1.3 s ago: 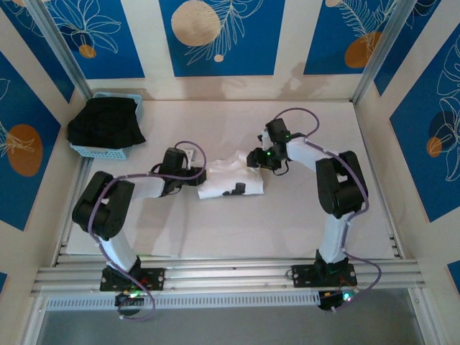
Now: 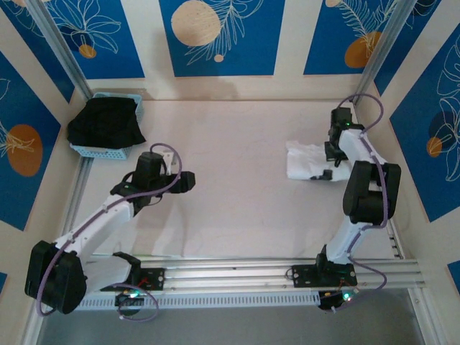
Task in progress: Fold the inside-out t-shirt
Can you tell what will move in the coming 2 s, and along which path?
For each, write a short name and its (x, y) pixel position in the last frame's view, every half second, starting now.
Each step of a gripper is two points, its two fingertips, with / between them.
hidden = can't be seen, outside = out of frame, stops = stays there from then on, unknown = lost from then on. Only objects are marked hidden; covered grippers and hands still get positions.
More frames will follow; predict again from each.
folded white t-shirt: (320, 161) (329, 157) (333, 156) stops
robot's left gripper: (175, 178)/(192, 177) (162, 177)/(184, 177) (128, 177)/(155, 174) (132, 172)/(157, 172) (135, 165)/(160, 166)
robot's right gripper: (340, 156)/(341, 156) (344, 137)/(362, 135) (293, 164)/(320, 163) (297, 158)/(322, 160) (294, 159)/(318, 160)

